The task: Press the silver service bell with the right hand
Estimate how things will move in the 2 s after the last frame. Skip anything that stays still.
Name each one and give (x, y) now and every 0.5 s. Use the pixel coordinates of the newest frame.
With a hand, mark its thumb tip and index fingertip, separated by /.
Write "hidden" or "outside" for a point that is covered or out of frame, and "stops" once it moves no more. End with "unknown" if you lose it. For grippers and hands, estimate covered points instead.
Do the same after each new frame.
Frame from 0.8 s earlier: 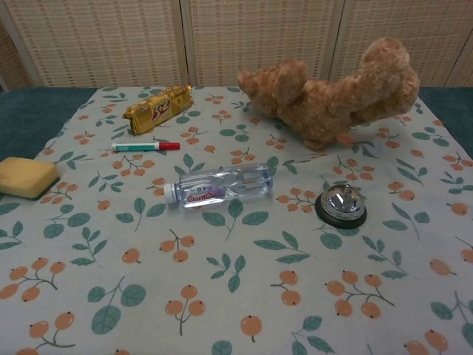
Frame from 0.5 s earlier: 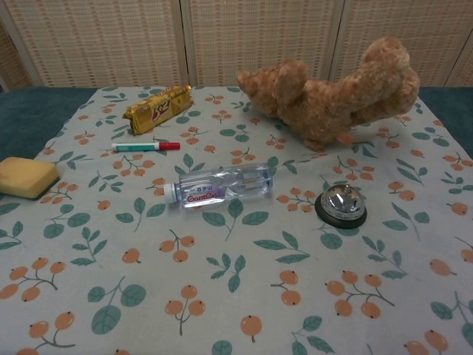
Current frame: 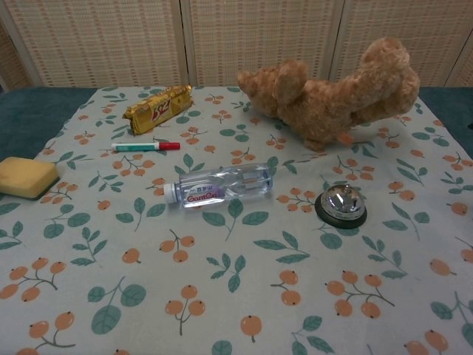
robot hand: outside (384, 171)/(336, 146) (328, 196)/(284, 176) (336, 192)/(293, 173) (469, 138)/(409, 106)

